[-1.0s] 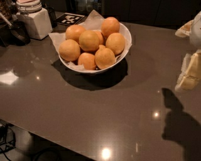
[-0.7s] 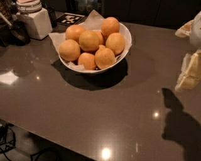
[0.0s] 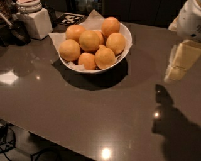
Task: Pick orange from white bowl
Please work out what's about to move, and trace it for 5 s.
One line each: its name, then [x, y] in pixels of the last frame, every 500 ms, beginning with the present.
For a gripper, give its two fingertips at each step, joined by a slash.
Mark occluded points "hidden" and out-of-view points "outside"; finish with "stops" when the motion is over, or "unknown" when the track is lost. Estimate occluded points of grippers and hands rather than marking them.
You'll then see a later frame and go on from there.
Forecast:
robot gripper: [168, 81]/[170, 29] [152, 74]/[156, 24] [136, 67]/[141, 20] [117, 60]/[122, 15] [111, 58]/[116, 14] [93, 49]/[98, 10] [84, 42]/[89, 9] [85, 39]/[90, 9] [84, 41]/[89, 12] [86, 45]/[91, 17] [87, 48]/[92, 20]

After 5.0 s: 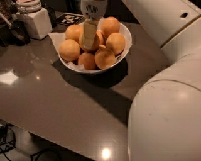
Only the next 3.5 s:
yellowish orange: [89, 41] [89, 41] [89, 41] [89, 40] [89, 38] [94, 42] [99, 45] [102, 48]
robot gripper: [87, 48]/[92, 20] [87, 52]/[91, 25] [87, 52]/[91, 29] [87, 51]/[91, 31] [88, 49]/[91, 29] [94, 54]/[95, 31] [99, 59]/[100, 33] [103, 62]/[102, 34]

